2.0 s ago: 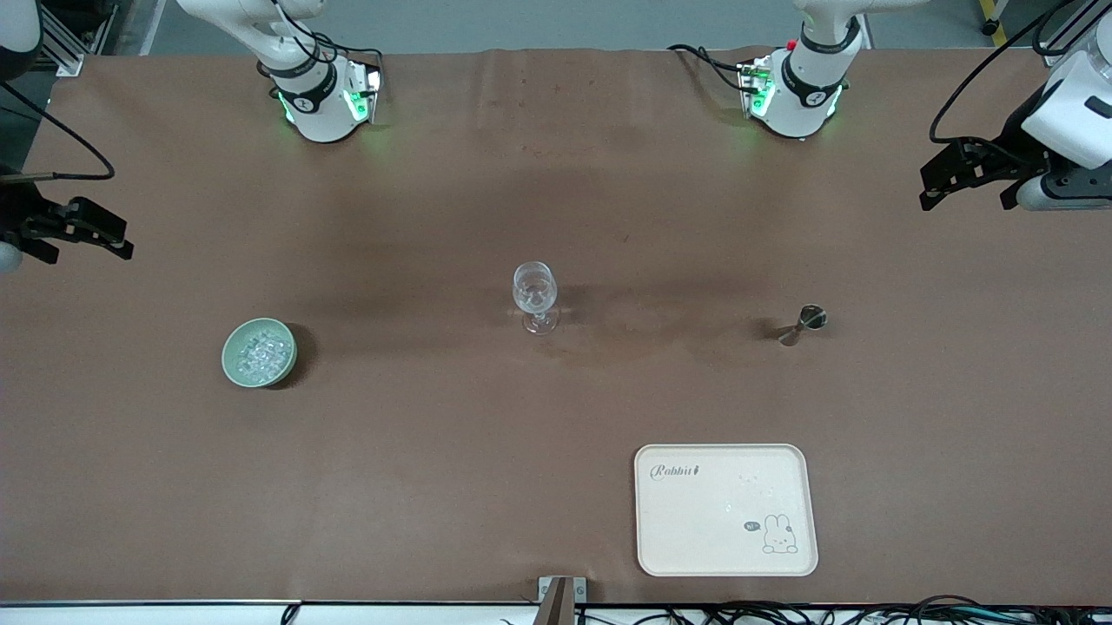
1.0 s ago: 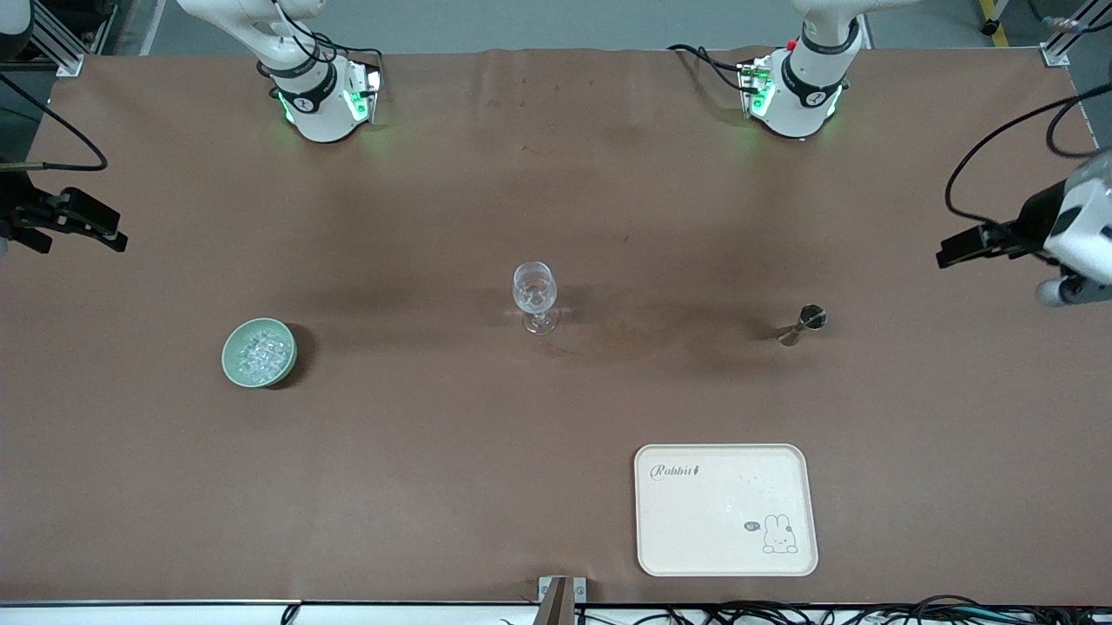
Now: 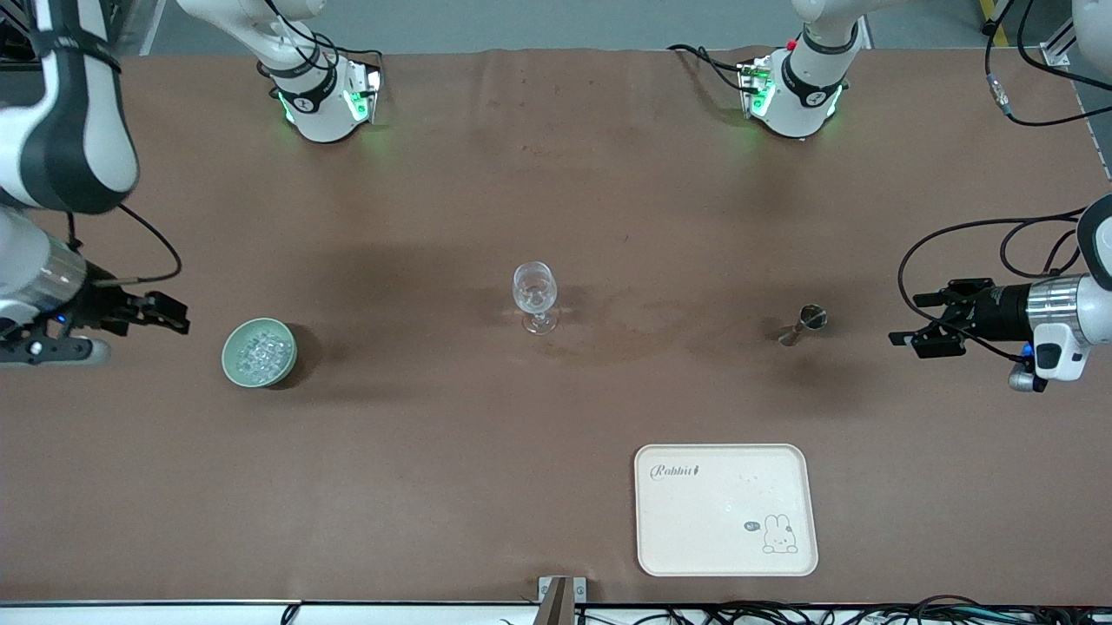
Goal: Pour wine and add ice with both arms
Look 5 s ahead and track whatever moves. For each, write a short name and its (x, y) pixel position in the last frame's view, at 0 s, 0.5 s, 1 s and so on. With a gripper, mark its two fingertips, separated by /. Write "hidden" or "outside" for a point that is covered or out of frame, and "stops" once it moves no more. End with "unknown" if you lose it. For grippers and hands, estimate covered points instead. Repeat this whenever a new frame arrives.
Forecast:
steel jigger: (803, 325) (803, 325) (803, 325) (803, 325) (803, 325) (803, 325) (803, 325) (803, 325) (803, 329) (801, 340) (770, 351)
clear ice cube: (257, 356) (257, 356) (257, 356) (257, 356) (257, 356) (257, 356) (257, 356) (223, 346) (146, 294) (80, 230) (77, 227)
robot's left gripper: (891, 338)/(912, 303) (874, 359)/(879, 319) (847, 358)/(847, 320) (824, 353)/(824, 316) (806, 348)/(807, 314) (793, 344)/(794, 315) (790, 340)/(791, 318) (789, 337)/(789, 323) (793, 336)/(793, 327) (795, 349)/(795, 339) (761, 364)/(760, 352)
robot's right gripper: (127, 330)/(183, 328) (201, 351)/(246, 349) (234, 354)/(268, 353) (240, 350)/(272, 349) (244, 350)/(273, 349) (244, 351)/(271, 351) (250, 353)/(266, 353) (222, 357)/(239, 357) (138, 291)/(160, 291) (67, 221)/(93, 221) (68, 223)/(94, 223)

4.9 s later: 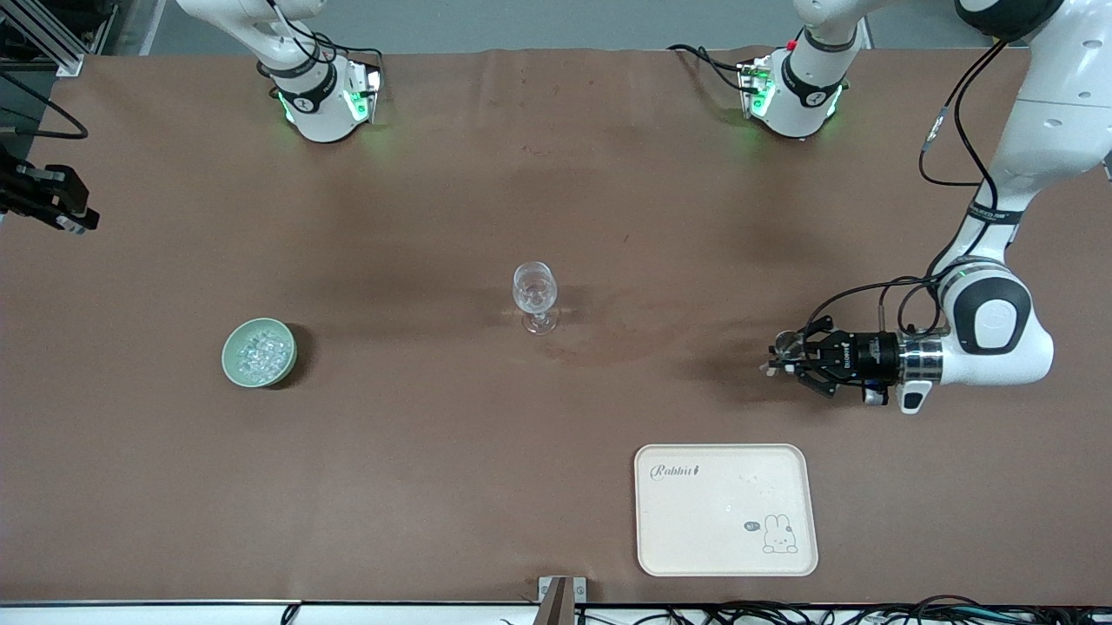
steel jigger: (780, 352) (708, 341) (650, 327) (617, 310) (584, 293) (562, 279) (555, 274) (546, 270) (548, 274) (579, 305) (637, 361)
clear ice cube: (77, 227) (77, 226) (77, 226) (78, 226) (79, 226) (81, 226) (85, 229) (85, 229) (86, 229) (152, 227) (279, 221)
robot's left gripper: (768, 363)/(767, 351) (705, 358)/(705, 346) (641, 342)/(641, 330) (598, 313)/(600, 301) (577, 294)/(579, 283) (573, 288)/(574, 277) (568, 287)/(569, 275) (558, 281)/(559, 270) (563, 287)/(564, 275) (553, 291)/(555, 279) (611, 354)/(611, 341)
robot's right gripper: (68, 222)/(94, 222) (67, 221)/(93, 222) (69, 220)/(95, 220) (74, 221)/(100, 220) (73, 220)/(98, 220) (72, 220)/(98, 220) (77, 224)/(103, 224) (78, 224)/(103, 224) (78, 224)/(103, 224) (104, 225)/(129, 225) (237, 221)/(261, 221)

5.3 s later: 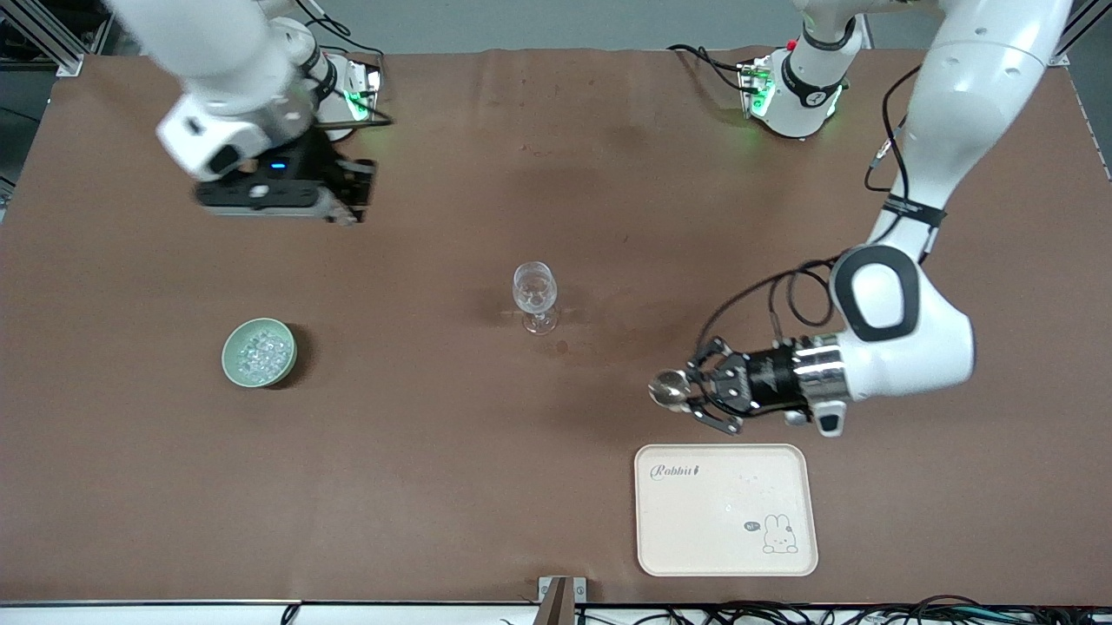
steel jigger: (669, 391) (749, 449) (788, 476) (780, 474) stops
clear ice cube: (347, 219) (475, 241) (534, 268) (535, 276) (538, 278) (538, 281) (537, 294) stops
robot's left gripper: (665, 403)/(663, 389) (749, 471)/(744, 458) (780, 491)/(774, 480) (771, 490)/(765, 479) (770, 491)/(763, 480) (785, 504)/(761, 462) (829, 484)/(811, 433) (872, 465)/(868, 415) (881, 442)/(907, 402) (904, 391)/(959, 363) (943, 321)/(1018, 306)
robot's right gripper: (336, 216)/(359, 216) (480, 235)/(501, 236) (523, 264)/(542, 264) (520, 273)/(539, 273) (524, 271)/(543, 271) (527, 270)/(545, 270) (519, 269)/(552, 269) (485, 285)/(536, 287) (311, 306)/(375, 313) (112, 298)/(180, 309) (46, 254)/(123, 262)

